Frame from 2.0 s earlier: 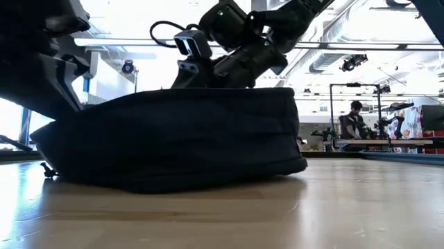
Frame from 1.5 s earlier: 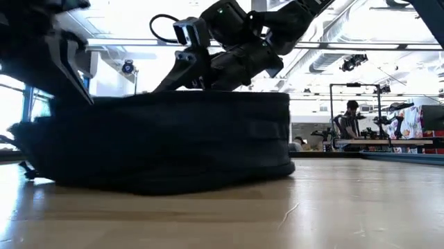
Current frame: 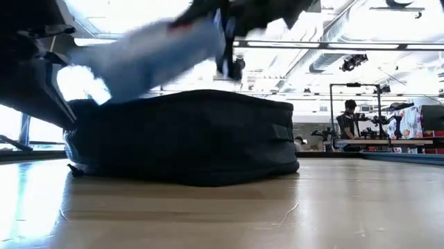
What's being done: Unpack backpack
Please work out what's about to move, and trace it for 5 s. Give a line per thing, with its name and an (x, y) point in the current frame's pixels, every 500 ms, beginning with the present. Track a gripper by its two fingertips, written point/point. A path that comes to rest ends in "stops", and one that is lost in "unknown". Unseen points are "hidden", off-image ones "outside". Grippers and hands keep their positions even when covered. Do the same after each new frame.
black backpack: (182, 138) (182, 138) (182, 138) (182, 138) (182, 138) (182, 138) (182, 139) (185, 142) (193, 142) stops
blue plastic first aid kit: (147, 61) (251, 92) (288, 116) (280, 133) (278, 142) (278, 149) (277, 153) stops
flat dark tablet: hidden hidden hidden hidden hidden hidden hidden hidden (194, 109) (234, 114) (284, 120)
robot's left gripper: (71, 113)/(71, 113) (63, 117)/(63, 117) (53, 116)/(53, 116) (70, 114)/(70, 114) (69, 113)/(69, 113) (112, 63)/(112, 63) (129, 122)/(129, 122) (125, 162)/(125, 162) (130, 160)/(130, 160) (118, 153)/(118, 153) (117, 153)/(117, 153)
robot's right gripper: (169, 27)/(176, 50) (272, 70)/(280, 74) (283, 109)/(292, 116) (281, 127)/(294, 140) (285, 124)/(305, 137) (268, 66)/(274, 89) (235, 85)/(251, 109) (220, 109)/(235, 135) (214, 111)/(219, 123) (252, 56)/(252, 57) (349, 84)/(350, 84)

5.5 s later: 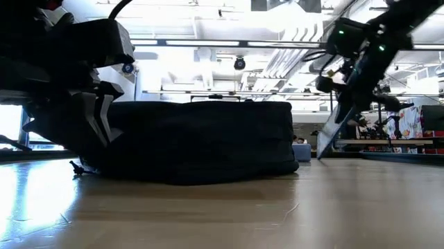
black backpack: (187, 142) (187, 142) (187, 142) (187, 142) (187, 142) (184, 142) (184, 142) (186, 149) (154, 146) (128, 145) (118, 144)
blue plastic first aid kit: (277, 153) (273, 153) (268, 153) (268, 153) (268, 153) hidden hidden hidden (266, 153) stops
flat dark tablet: (334, 126) (330, 143) (325, 160) stops
robot's left gripper: (112, 154)/(112, 154) (113, 154)/(113, 154) (113, 154)/(113, 154) (113, 154)/(113, 154) (113, 154)/(113, 154) (112, 148)/(112, 148) (111, 145)/(111, 145) (97, 152)/(97, 152) (97, 152)/(97, 152) (97, 152)/(97, 152) (98, 149)/(98, 149)
robot's right gripper: (338, 124)/(338, 124) (337, 142)/(343, 145) (335, 144)/(353, 153) (309, 117)/(321, 127) (324, 159)/(339, 163) (287, 99)/(295, 111) (203, 83)/(205, 81) (253, 169)/(236, 155) (202, 157)/(199, 137) (185, 167)/(183, 151) (181, 101)/(184, 93)

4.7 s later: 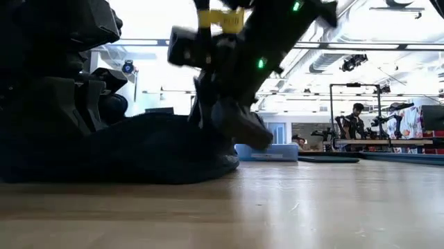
black backpack: (119, 145) (118, 144) (119, 143) (121, 142) (124, 140) (127, 138) (129, 138) (121, 142) (117, 143) (128, 143) (146, 141)
robot's left gripper: (103, 148)/(103, 148) (79, 157)/(79, 157) (69, 161)/(69, 161) (74, 159)/(74, 159) (72, 154)/(72, 154) (57, 109)/(54, 111) (126, 100)/(124, 103) (80, 144)/(80, 144) (111, 138)/(111, 138) (117, 137)/(117, 137) (108, 139)/(108, 139)
robot's right gripper: (187, 147)/(186, 132) (178, 109)/(181, 104) (190, 139)/(190, 133) (192, 148)/(192, 148) (179, 128)/(179, 128) (171, 89)/(171, 89) (173, 84)/(173, 84) (164, 93)/(164, 93) (146, 111)/(146, 100) (145, 169)/(148, 145) (165, 159)/(172, 150)

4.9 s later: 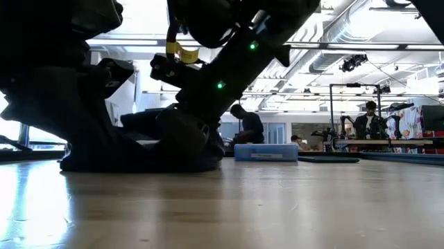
black backpack: (142, 142) (159, 139) (156, 130) (153, 122) (154, 126) (151, 134) (144, 137) (135, 137) (132, 141) (132, 144) (135, 146)
white mesh pouch with blue zipper: (149, 147) (161, 141) hidden hidden hidden hidden hidden hidden hidden hidden (147, 146)
robot's left gripper: (108, 139)/(108, 139) (111, 128)/(111, 128) (121, 104)/(121, 104) (130, 56)/(130, 57) (120, 102)/(115, 112) (98, 145)/(97, 146) (88, 152)/(88, 152) (78, 155)/(78, 155) (72, 153)/(72, 153) (81, 147)/(81, 147) (87, 144)/(87, 144)
robot's right gripper: (159, 160)/(170, 148) (174, 156)/(174, 156) (166, 96)/(166, 96) (157, 93)/(157, 93) (155, 95)/(155, 95) (154, 97)/(154, 97) (157, 92)/(157, 92) (160, 54)/(160, 54) (172, 111)/(172, 111) (143, 134)/(154, 123) (166, 181)/(175, 162)

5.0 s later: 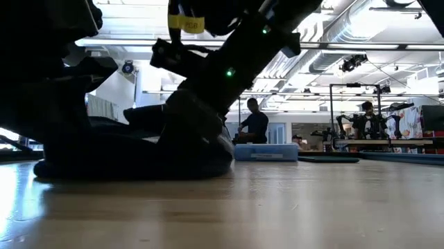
black backpack: (135, 147) (140, 138) (135, 140) (139, 139) (137, 141) (126, 139) (105, 137) (98, 137) (96, 137) (100, 137) (101, 137)
white mesh pouch with blue zipper: (147, 147) (144, 139) (145, 124) (159, 89) (193, 64) (266, 78) (254, 100) (230, 129) (227, 138) (224, 138) (223, 138)
robot's left gripper: (86, 144)/(86, 144) (88, 144)/(88, 144) (89, 141)/(89, 141) (82, 144)/(82, 144) (102, 143)/(102, 143) (85, 136)/(85, 136) (48, 115)/(49, 119) (89, 71)/(87, 73) (104, 114)/(102, 118) (57, 111)/(59, 116) (118, 29)/(113, 28)
robot's right gripper: (163, 179)/(174, 160) (170, 166)/(171, 166) (160, 95)/(160, 95) (167, 40)/(167, 40) outside outside (231, 25)/(231, 25) (177, 93)/(178, 93) (203, 109)/(208, 108) (188, 87)/(195, 88) (228, 25)/(224, 31)

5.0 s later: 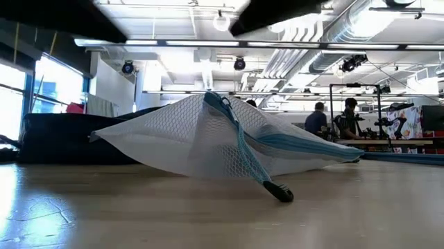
white mesh pouch with blue zipper: (223, 138) (224, 137) (225, 133) (223, 121) (223, 122) (222, 125) (219, 126) (208, 125) (192, 136) (179, 134) (166, 132)
robot's left gripper: (126, 24)/(121, 23) (217, 92)/(209, 108) (215, 74)/(215, 75) (212, 50)/(212, 50) (212, 49)/(212, 49) (209, 48)/(204, 61) (227, 54)/(225, 65) (181, 25)/(181, 26) (142, 99)/(142, 99) (143, 16)/(135, 23) outside
robot's right gripper: (237, 27)/(231, 35) (276, 82)/(270, 78) (248, 81)/(247, 85) (213, 59)/(224, 71) (219, 65)/(220, 66) (234, 83)/(234, 83) (234, 84)/(234, 84) (264, 168)/(264, 168) (361, 159)/(361, 159) (346, 164)/(346, 164) (326, 137)/(326, 135)

